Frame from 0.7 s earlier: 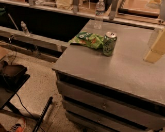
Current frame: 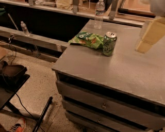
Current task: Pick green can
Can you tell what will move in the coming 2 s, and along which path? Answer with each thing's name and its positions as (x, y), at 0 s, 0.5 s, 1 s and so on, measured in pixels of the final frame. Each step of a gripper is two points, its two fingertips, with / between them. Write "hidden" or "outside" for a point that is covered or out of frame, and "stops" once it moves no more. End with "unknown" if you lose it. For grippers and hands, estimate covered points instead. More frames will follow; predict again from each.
robot gripper: (139, 54)/(142, 38) (127, 42)/(130, 28) (119, 44)/(122, 31) (113, 47)/(116, 36) (108, 48)/(110, 41)

